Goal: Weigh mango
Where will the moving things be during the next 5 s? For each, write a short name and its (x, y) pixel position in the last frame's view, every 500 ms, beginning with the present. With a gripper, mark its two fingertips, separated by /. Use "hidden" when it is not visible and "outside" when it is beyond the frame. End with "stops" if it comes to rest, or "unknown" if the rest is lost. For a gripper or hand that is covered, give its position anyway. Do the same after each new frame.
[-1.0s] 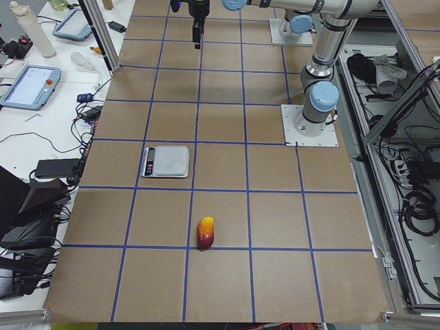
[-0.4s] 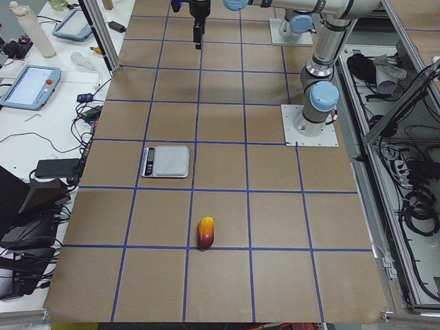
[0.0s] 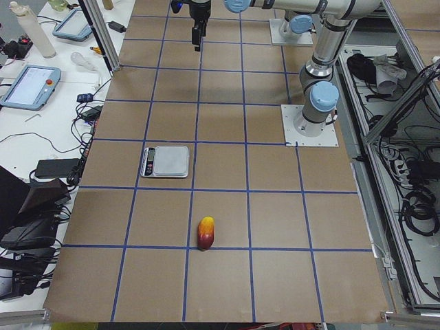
red and yellow mango: (206, 233) (206, 233) (206, 233) (206, 233) (206, 233) (206, 233) (206, 233) (206, 233) (200, 226) (189, 212) (177, 198)
black robot gripper: (197, 51)/(204, 36) (198, 76)/(210, 61) (198, 102)/(216, 86) (194, 153)/(219, 140) (191, 191)/(219, 184) (190, 216)/(218, 213) (192, 225)/(217, 223) (194, 233)/(216, 232) (189, 231)/(210, 230) (179, 216)/(199, 216) (168, 202)/(188, 202)

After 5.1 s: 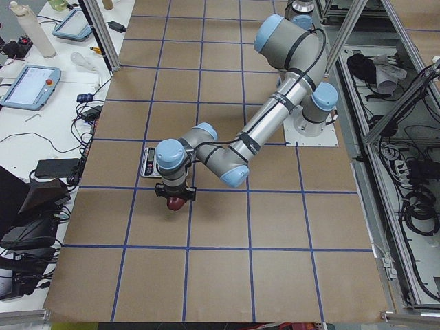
red and yellow mango: (176, 196) (170, 177) (164, 157) stops
black robot gripper: (166, 200)/(186, 200) (161, 180)/(180, 180) (155, 161)/(173, 161) (155, 161)/(173, 160) (155, 161)/(174, 160) (155, 160)/(175, 159) (164, 143)/(186, 141) (172, 126)/(197, 123) (180, 108)/(206, 103) (189, 88)/(207, 79) (198, 67)/(209, 54)

